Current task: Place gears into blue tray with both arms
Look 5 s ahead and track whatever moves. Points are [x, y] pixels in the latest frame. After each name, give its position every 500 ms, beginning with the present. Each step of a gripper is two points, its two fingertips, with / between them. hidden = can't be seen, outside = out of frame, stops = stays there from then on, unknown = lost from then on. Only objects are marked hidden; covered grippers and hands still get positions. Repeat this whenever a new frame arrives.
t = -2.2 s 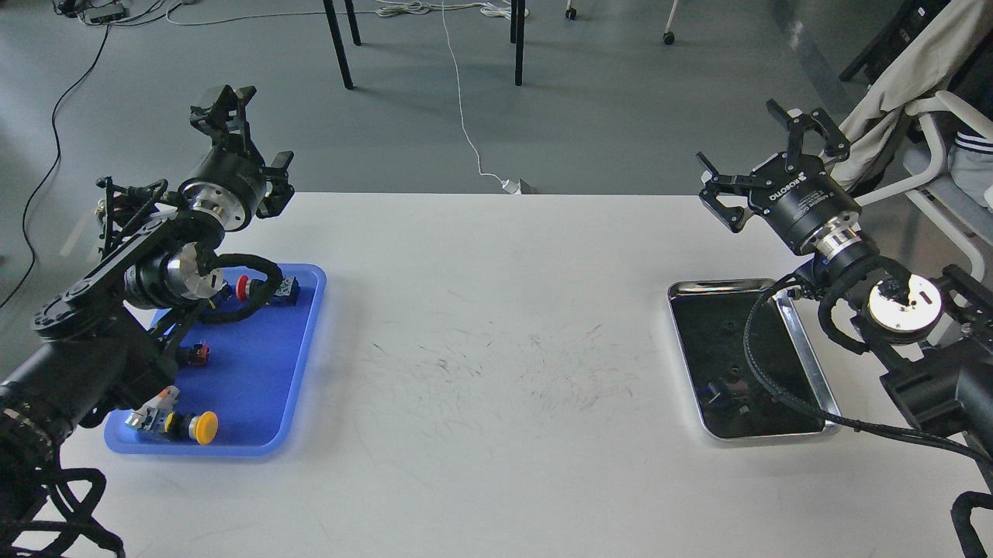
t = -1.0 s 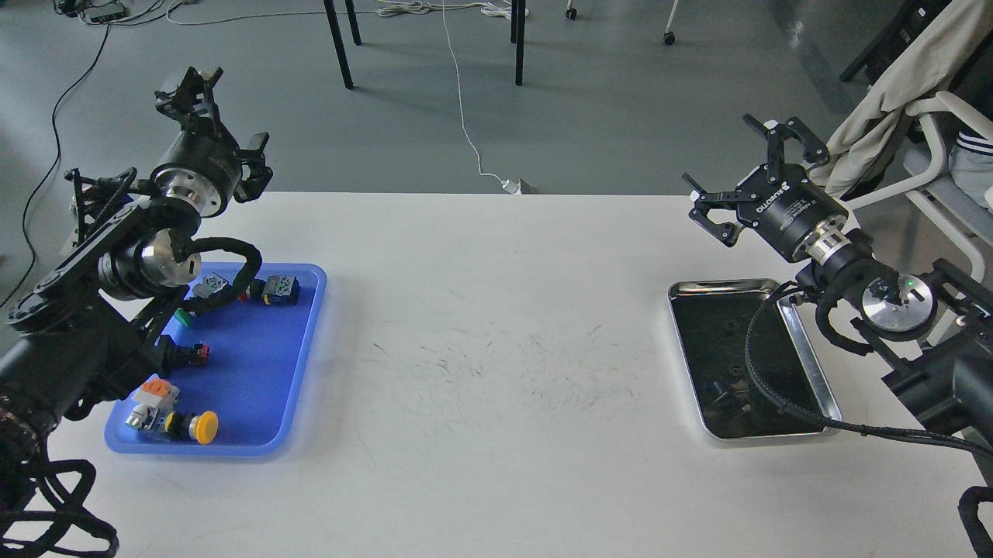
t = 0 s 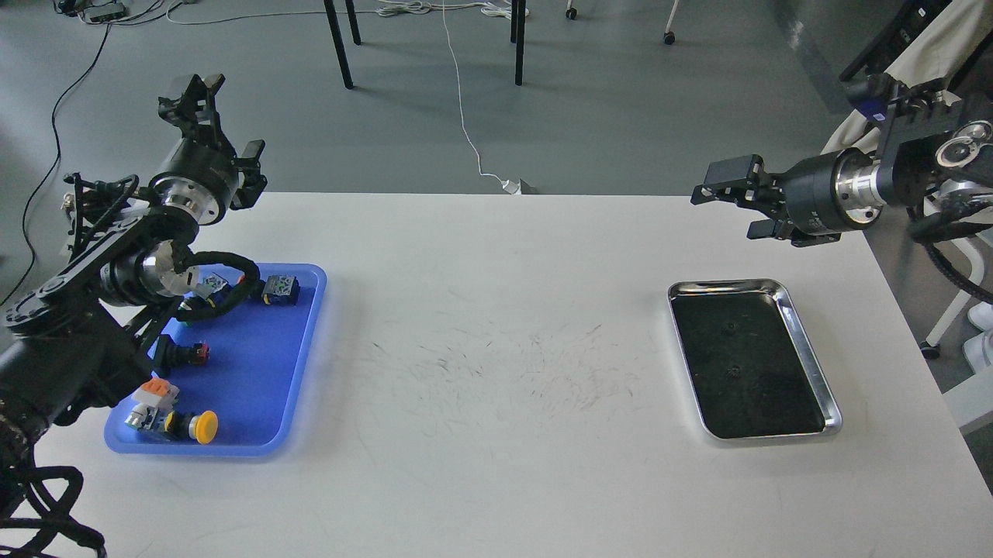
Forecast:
small black gear: [731, 325] [731, 325] [731, 325] [731, 325] hidden hidden hidden hidden hidden hidden [461, 380]
robot's left gripper: [215, 81]/[255, 140] [211, 77]/[253, 135] [203, 78]/[246, 136] [198, 77]/[241, 135] [199, 78]/[242, 136] [192, 77]/[235, 135] [182, 74]/[226, 133] [167, 70]/[212, 130] [156, 74]/[202, 133] [158, 78]/[204, 136] [163, 80]/[207, 138]
robot's right gripper: [695, 190]/[745, 224] [710, 290]/[771, 288] [700, 317]/[756, 313] [705, 318]/[755, 315] [724, 332]/[744, 331] [730, 327]/[731, 327] [543, 245]/[544, 246] [444, 312]/[445, 312] [435, 382]/[440, 383] [431, 354]/[481, 373] [380, 232]/[433, 262]

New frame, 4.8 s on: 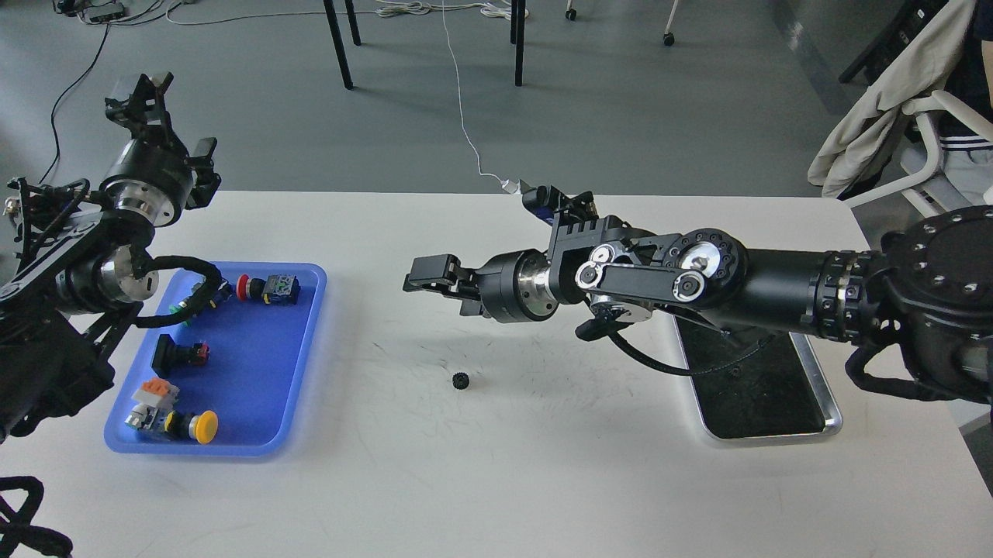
small black gear: [461, 380] [461, 380] [461, 380] [461, 380] [461, 380] [461, 380] hidden hidden [254, 338] stops
robot's left gripper: [161, 79]/[206, 137] [198, 72]/[237, 133] [409, 177]/[383, 203] [492, 377]/[454, 336] [488, 391]/[461, 359] [465, 379]/[462, 376] [272, 257]/[268, 255] [259, 329]/[228, 321] [246, 261]/[194, 257] [222, 70]/[234, 129] [334, 122]/[347, 182]
robot's right gripper: [409, 286]/[461, 310] [527, 68]/[547, 134] [891, 77]/[823, 139] [870, 172]/[804, 217] [871, 169]/[804, 214] [870, 168]/[803, 213] [874, 158]/[806, 205] [875, 157]/[807, 203] [873, 145]/[804, 193] [863, 82]/[815, 160] [751, 341]/[798, 365]

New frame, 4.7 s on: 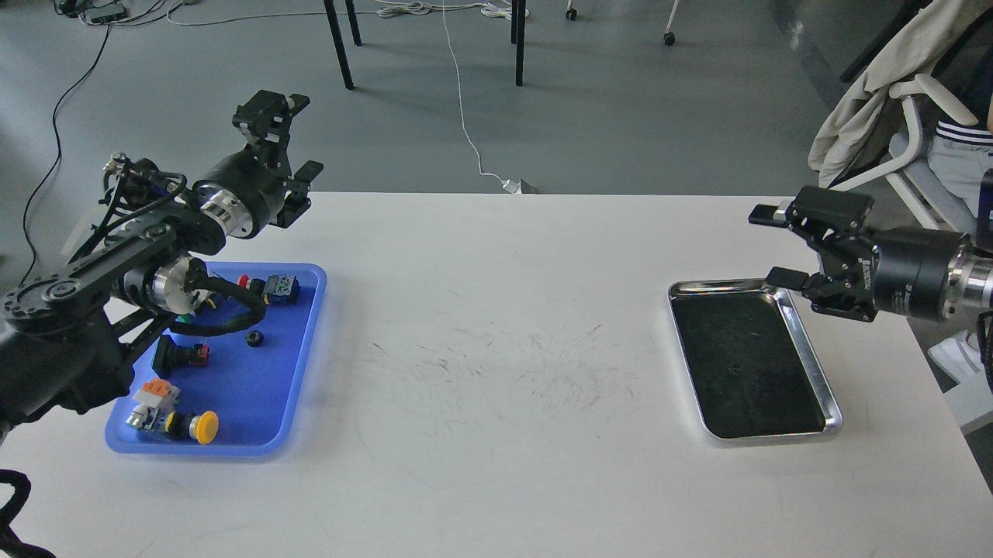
small black gear: [737, 369] [737, 369] [737, 369] hidden hidden hidden hidden hidden hidden hidden [436, 380]
robot's left gripper: [290, 96]/[305, 157] [329, 123]/[342, 182] [325, 122]/[338, 181] [320, 120]/[333, 179] [313, 118]/[326, 177] [308, 116]/[321, 176] [307, 108]/[321, 168] [300, 107]/[315, 167] [288, 104]/[303, 165] stops
robot's right gripper: [768, 186]/[776, 247] [778, 350]/[831, 369] [744, 354]/[800, 360] [718, 365]/[756, 362] [732, 367]/[733, 366] [670, 276]/[671, 276] [456, 310]/[457, 310] [438, 350]/[439, 351] [421, 365]/[429, 369] [426, 371]/[464, 388] [411, 277]/[452, 310]

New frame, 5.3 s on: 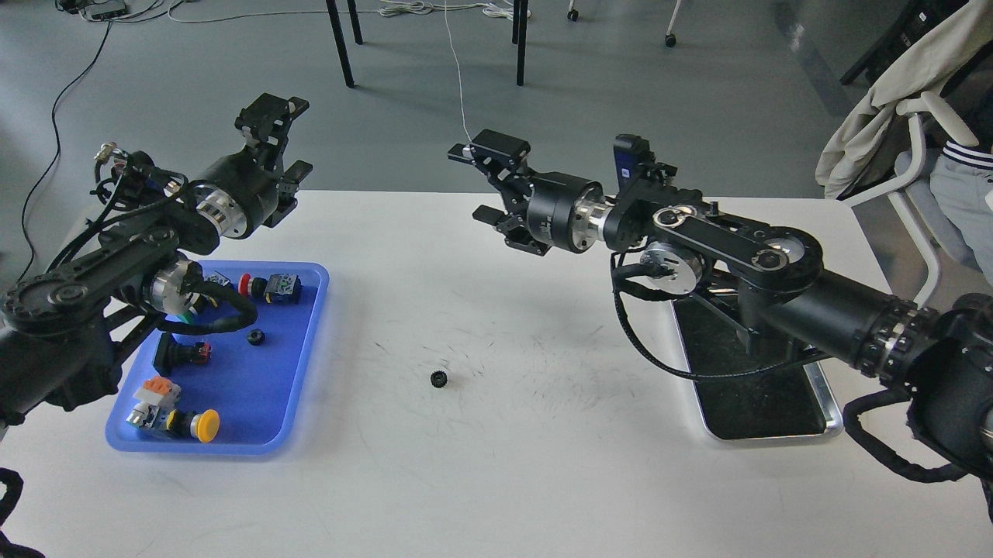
small black gear: [436, 380] [436, 380] [436, 380] [436, 380] [436, 380] hidden hidden hidden [261, 370] stops
robot's left gripper: [295, 106]/[303, 165] [341, 151]/[321, 194] [468, 305]/[423, 272] [467, 389]/[431, 352] [452, 378]/[448, 374] [410, 294]/[408, 293] [256, 340]/[253, 338] [273, 361]/[251, 352] [257, 318]/[199, 306] [234, 161]/[220, 211] [285, 119]/[305, 178]
robot's right gripper: [422, 180]/[450, 231] [824, 70]/[765, 134] [916, 142]/[839, 184] [919, 143]/[842, 185] [917, 146]/[841, 187] [916, 143]/[840, 184] [913, 144]/[837, 186] [912, 142]/[836, 185] [914, 140]/[837, 182] [910, 136]/[832, 178] [894, 134]/[817, 176]

